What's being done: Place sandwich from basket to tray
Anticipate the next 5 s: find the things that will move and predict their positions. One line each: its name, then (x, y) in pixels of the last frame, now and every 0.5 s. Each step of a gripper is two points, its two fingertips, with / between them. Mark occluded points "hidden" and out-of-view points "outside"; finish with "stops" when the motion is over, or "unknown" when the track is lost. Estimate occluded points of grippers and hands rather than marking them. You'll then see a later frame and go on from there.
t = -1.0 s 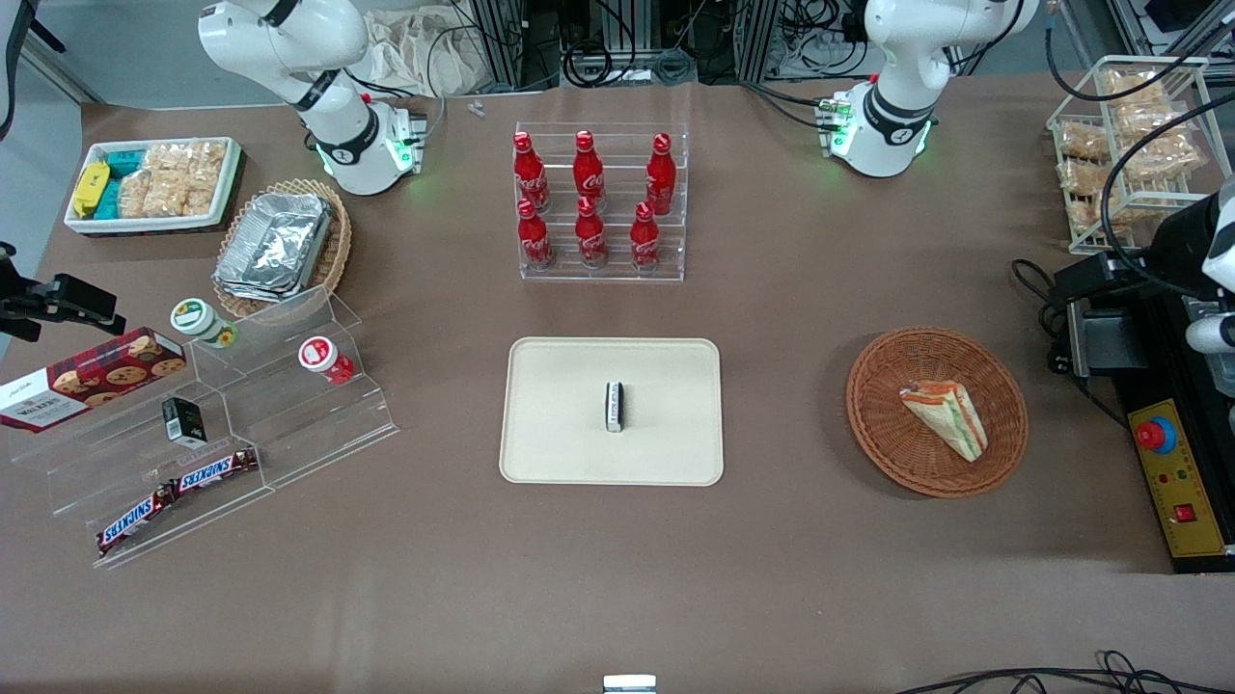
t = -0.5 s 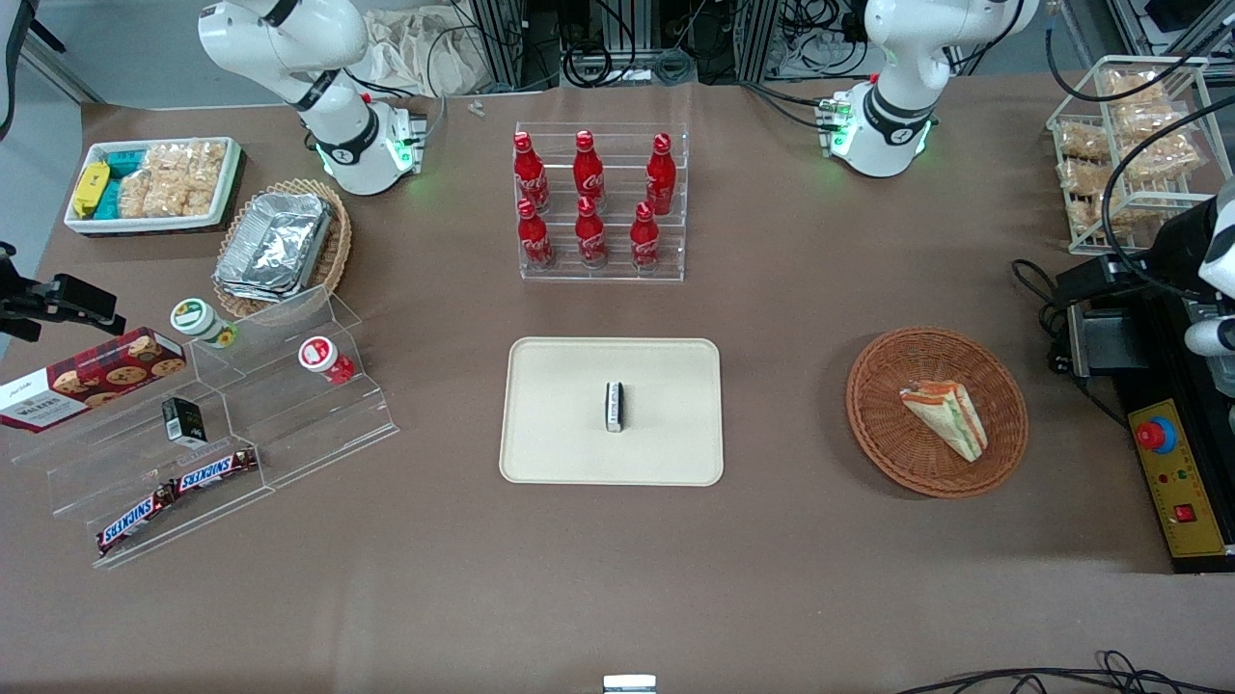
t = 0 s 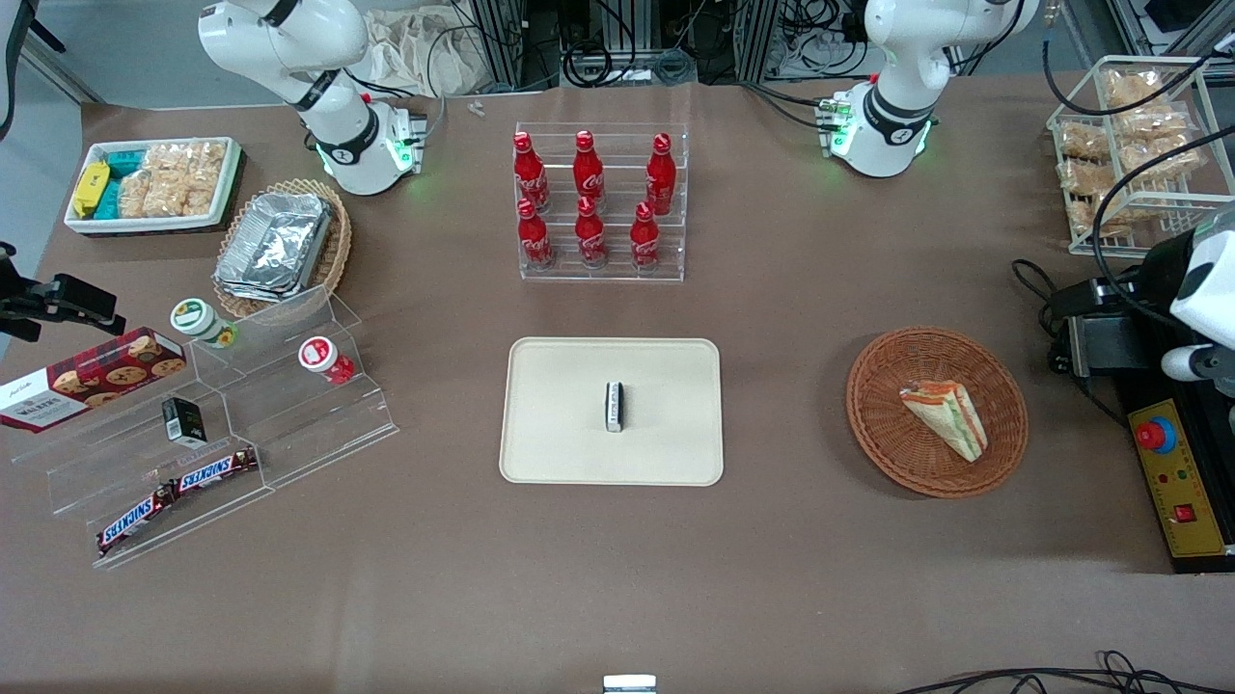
wrapped triangular sandwich: (947, 416) (947, 416) (947, 416) (947, 416) (955, 406) (963, 395) (972, 383) (887, 392) (792, 403) (698, 414) (692, 416)
right gripper: (1108, 320)/(1115, 334) (1065, 342)/(1074, 359) (991, 385)/(1001, 401) (953, 419)/(966, 435) (952, 414)/(965, 428) (955, 401)/(968, 414) (959, 389)/(970, 400) (876, 402)/(889, 410) (784, 417)/(799, 422) (692, 433)/(709, 433) (684, 437)/(705, 437)

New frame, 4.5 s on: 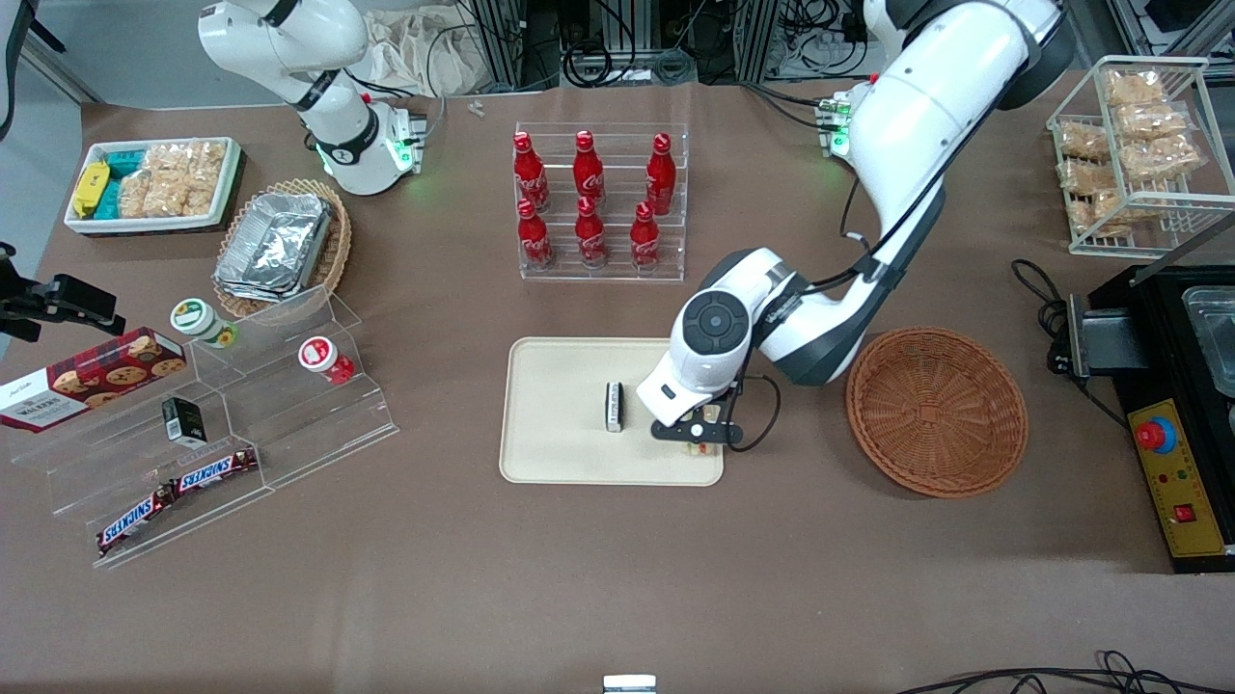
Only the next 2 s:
right gripper: (689, 434)/(706, 434) (684, 437)/(705, 437) (679, 441)/(703, 441) (760, 439)/(789, 439) (873, 436)/(907, 436)

